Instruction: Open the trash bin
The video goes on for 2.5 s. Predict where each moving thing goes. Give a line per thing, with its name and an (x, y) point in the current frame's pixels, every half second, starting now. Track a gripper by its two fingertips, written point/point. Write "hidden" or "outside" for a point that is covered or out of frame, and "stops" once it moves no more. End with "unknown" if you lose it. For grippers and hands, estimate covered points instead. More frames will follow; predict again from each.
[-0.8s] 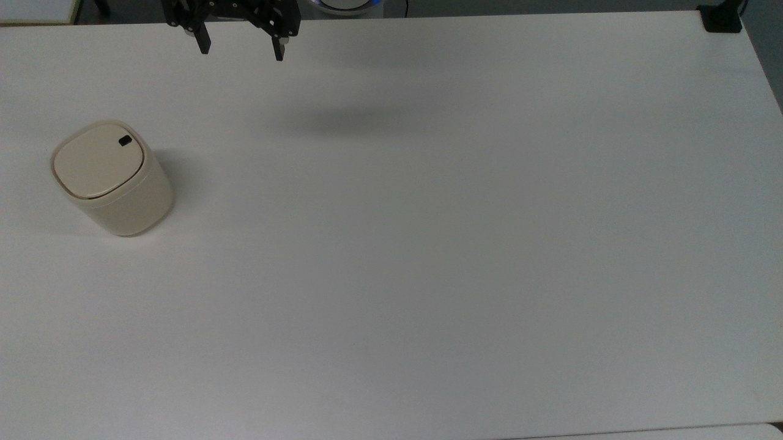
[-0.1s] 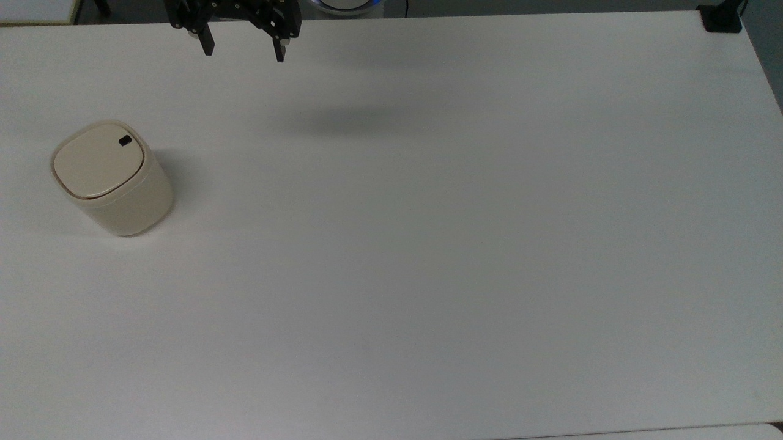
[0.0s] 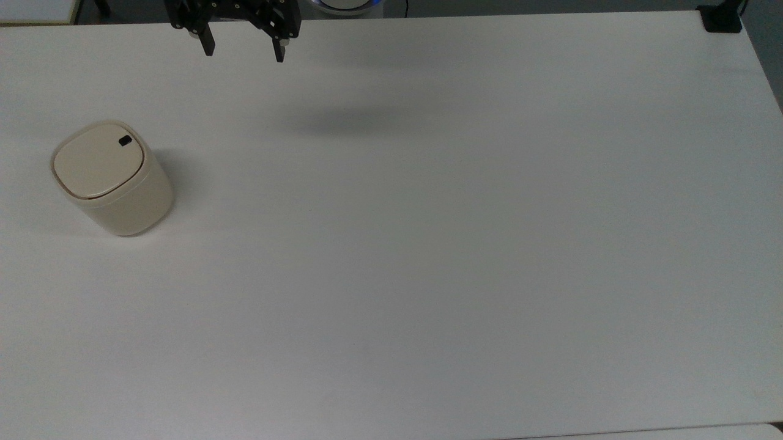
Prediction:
gripper: (214, 51)/(279, 57) (237, 64)/(256, 66) (189, 81)/(200, 84) (111, 110)/(115, 111) (101, 148)/(105, 150) (100, 148)/(104, 151)

